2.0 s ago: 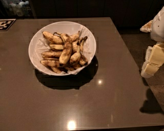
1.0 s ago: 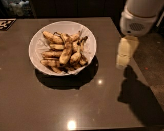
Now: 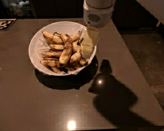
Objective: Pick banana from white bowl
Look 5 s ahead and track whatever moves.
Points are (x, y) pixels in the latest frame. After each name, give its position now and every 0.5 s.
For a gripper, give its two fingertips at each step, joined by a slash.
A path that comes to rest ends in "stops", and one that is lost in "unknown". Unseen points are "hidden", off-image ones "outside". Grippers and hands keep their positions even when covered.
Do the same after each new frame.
robot gripper: (86, 57)/(90, 22) (77, 53)/(82, 20) (70, 50)/(78, 18) (64, 47)/(79, 21) (54, 42)/(80, 24) (52, 42)/(80, 24) (54, 43)/(84, 26) (51, 46)/(85, 28) (50, 49)/(83, 31) (50, 51)/(80, 34) (52, 51)/(78, 35)

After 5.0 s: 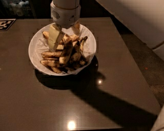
brown-spotted banana: (66, 49) (66, 49) (67, 48) (68, 47) (69, 45) (71, 44) (73, 43) (75, 46) (76, 48) (77, 48) (84, 49)
robot gripper: (52, 51)/(78, 35) (53, 50)/(79, 35) (58, 49)/(78, 36) (62, 48)/(77, 38) (64, 46)/(76, 38) (65, 43)/(76, 36) (66, 39)/(76, 34) (69, 39)/(79, 34) (71, 39)/(80, 34) (72, 38)/(81, 33) (79, 37)/(88, 32)

